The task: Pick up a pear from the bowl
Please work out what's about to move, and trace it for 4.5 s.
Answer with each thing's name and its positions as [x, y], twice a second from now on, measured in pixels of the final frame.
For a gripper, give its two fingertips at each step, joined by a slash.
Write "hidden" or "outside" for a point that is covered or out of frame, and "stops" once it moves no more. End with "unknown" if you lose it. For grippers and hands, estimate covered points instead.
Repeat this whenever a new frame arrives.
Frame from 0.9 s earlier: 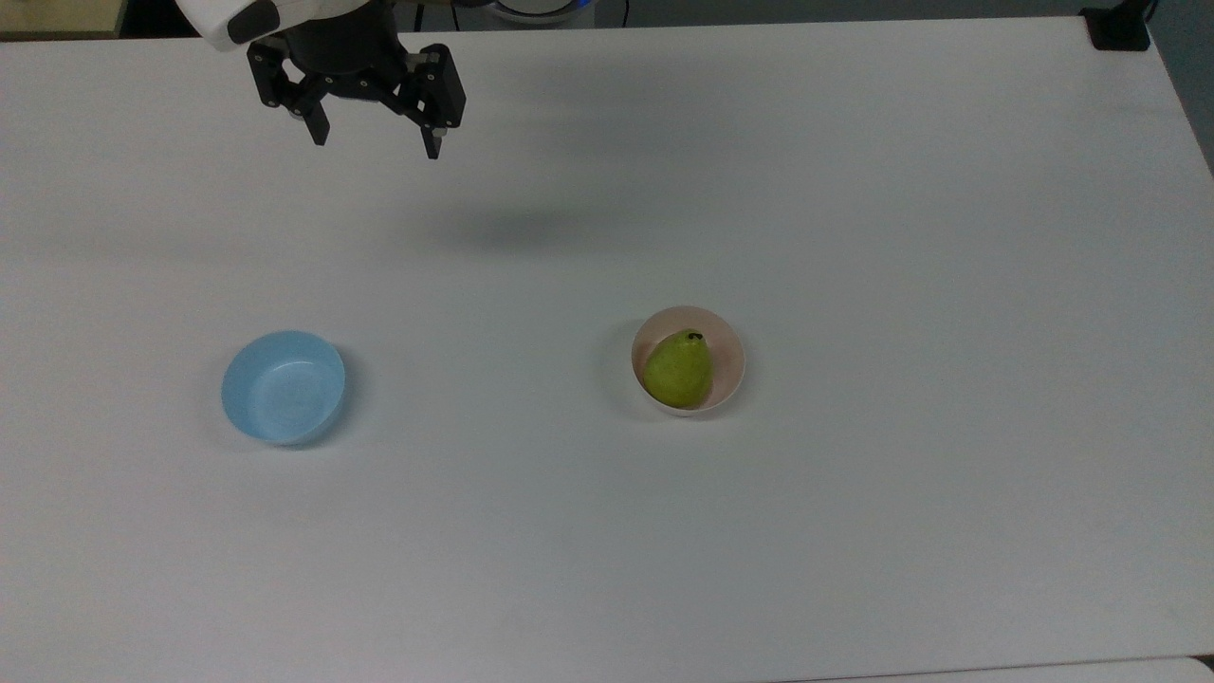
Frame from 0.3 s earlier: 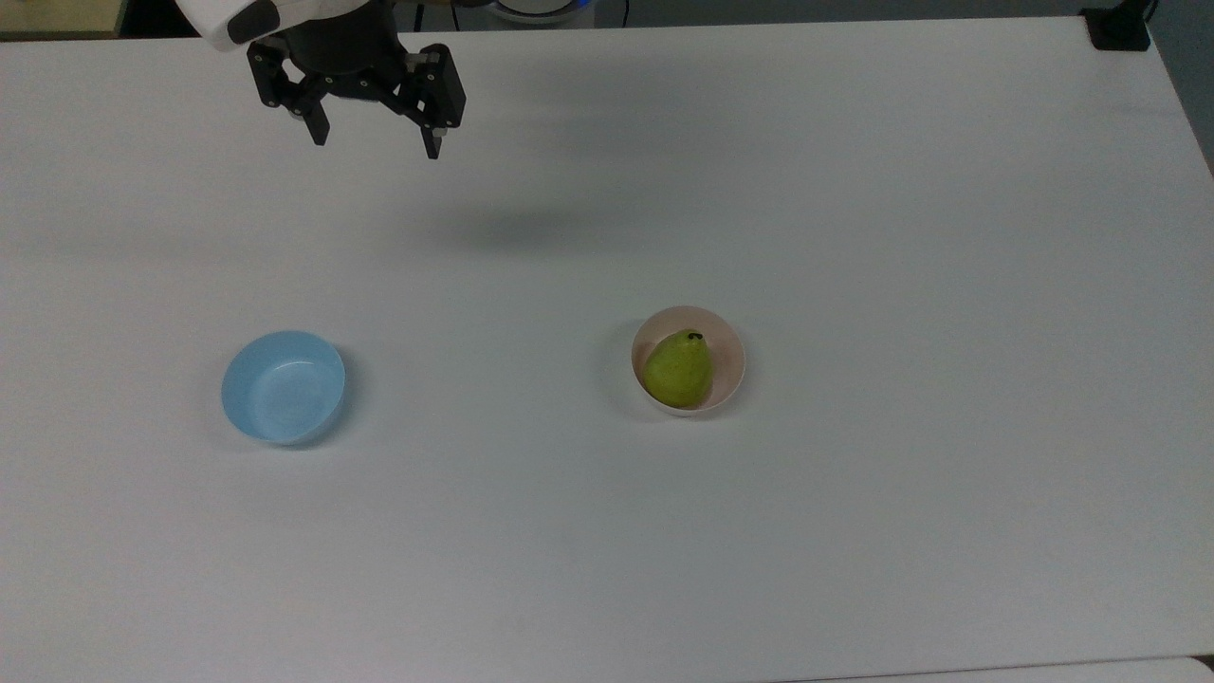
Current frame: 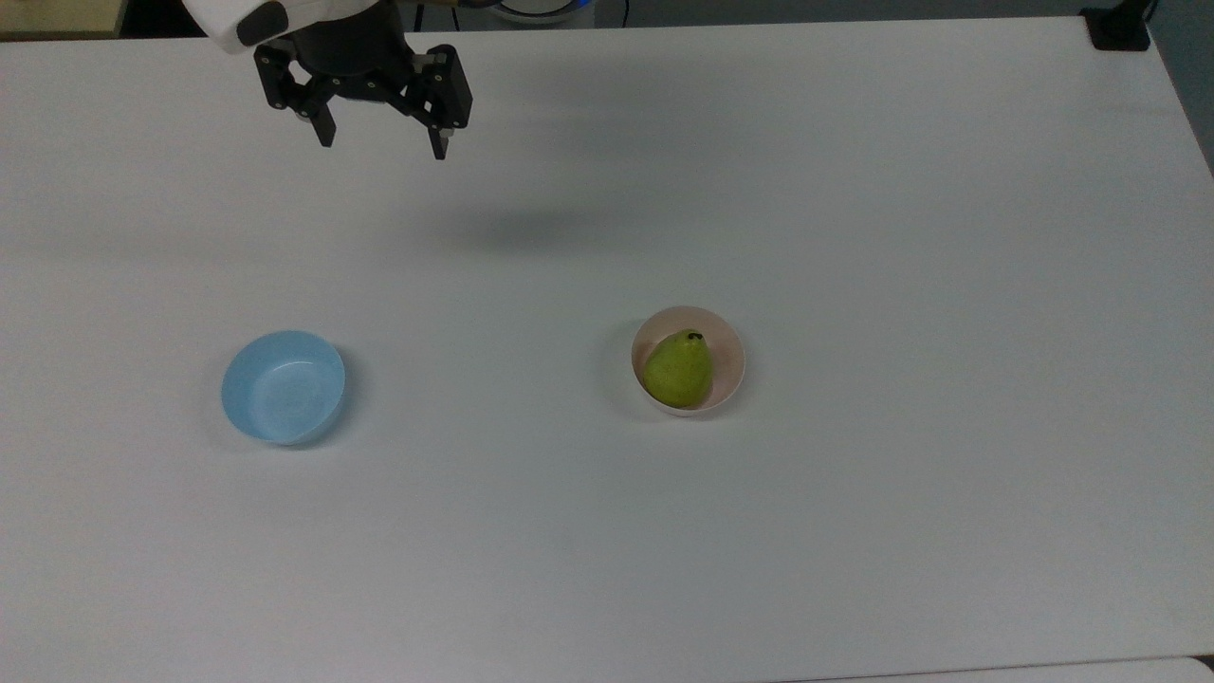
green pear: [679, 370] [679, 370] [679, 370] [679, 370] [679, 370] [681, 365] [650, 353] [538, 346] [482, 361] [497, 391]
gripper: [335, 141]/[437, 152] [476, 182]/[577, 180] [625, 280]/[718, 272] [642, 334]/[726, 326] [650, 362]/[709, 356] [653, 363]/[709, 358] [630, 317]/[695, 313] [452, 309]/[519, 311] [455, 360]/[516, 361] [453, 374]/[527, 375]

